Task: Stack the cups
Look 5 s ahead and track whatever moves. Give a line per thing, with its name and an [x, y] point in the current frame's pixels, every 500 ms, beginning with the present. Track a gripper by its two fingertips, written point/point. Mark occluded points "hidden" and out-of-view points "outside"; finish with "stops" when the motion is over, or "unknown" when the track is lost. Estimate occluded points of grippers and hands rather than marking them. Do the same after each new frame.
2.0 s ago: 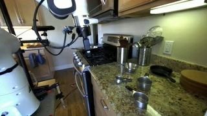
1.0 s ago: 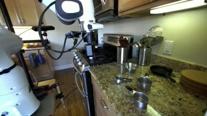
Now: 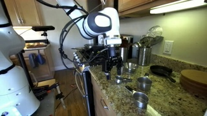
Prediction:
medium steel measuring cup: [139, 98] [139, 98] [139, 98] [139, 97] [139, 95] [139, 94] [138, 90] [138, 81] [141, 76] [143, 73] [143, 77]
gripper: [110, 79]/[119, 75] [117, 86]/[128, 83] [122, 88]/[133, 85] [125, 92]/[134, 89] [128, 94]/[131, 93] [129, 93]/[129, 92] [130, 87]/[131, 86] [131, 78]/[131, 78] [133, 74]/[133, 74] [135, 71]/[135, 71] [137, 75]/[136, 76]

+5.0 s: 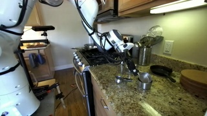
medium steel measuring cup: [143, 77] [143, 80] stops
small steel measuring cup: [122, 80] [122, 80] [122, 80] [122, 80] [121, 80] [121, 82] [120, 83] [119, 83] [122, 83] [129, 78] [133, 73]
gripper: [137, 75]/[136, 76] [140, 74]/[138, 75] [137, 74]/[135, 74] [129, 75]/[127, 73] [123, 81]/[123, 78] [122, 86]/[123, 81] [122, 87]/[122, 83] [121, 87]/[122, 85] [125, 85]/[125, 83] [134, 75]/[134, 75] [139, 70]/[139, 70]

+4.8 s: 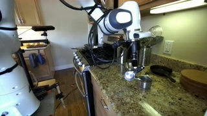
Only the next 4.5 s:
small steel measuring cup: [132, 74] [135, 71] [138, 68] [140, 69] [145, 70] [146, 73] [147, 75] [147, 77] stops
gripper: [136, 72]/[136, 72] [143, 66]/[143, 65] [141, 64]/[140, 64] [143, 65]/[142, 65] [146, 66]/[146, 66] [149, 70]/[148, 70] [149, 72]/[148, 72] [150, 71]/[147, 73] [152, 70]/[145, 74] [149, 69]/[142, 72]

